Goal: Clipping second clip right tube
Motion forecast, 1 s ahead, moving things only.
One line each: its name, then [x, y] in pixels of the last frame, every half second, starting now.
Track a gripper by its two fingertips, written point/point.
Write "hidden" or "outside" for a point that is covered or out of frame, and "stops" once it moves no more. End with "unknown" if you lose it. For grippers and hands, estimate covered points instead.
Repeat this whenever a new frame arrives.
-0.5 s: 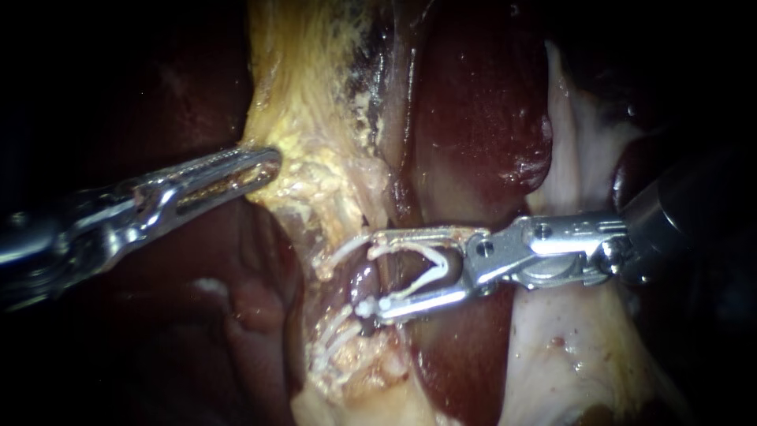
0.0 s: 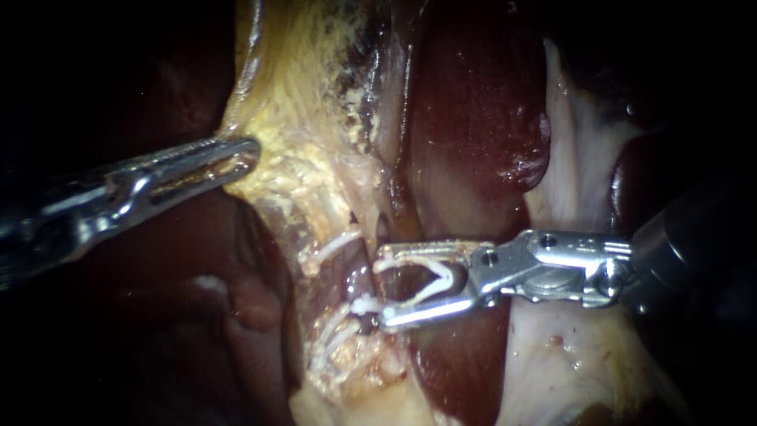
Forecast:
white surgical clip: [418, 282] [425, 282] [382, 284]
left gripper: [258, 146]/[257, 160] [239, 142]/[238, 157] [240, 144]/[239, 160]
right gripper: [378, 252]/[382, 323] [389, 259]/[393, 315] [354, 262]/[351, 315]

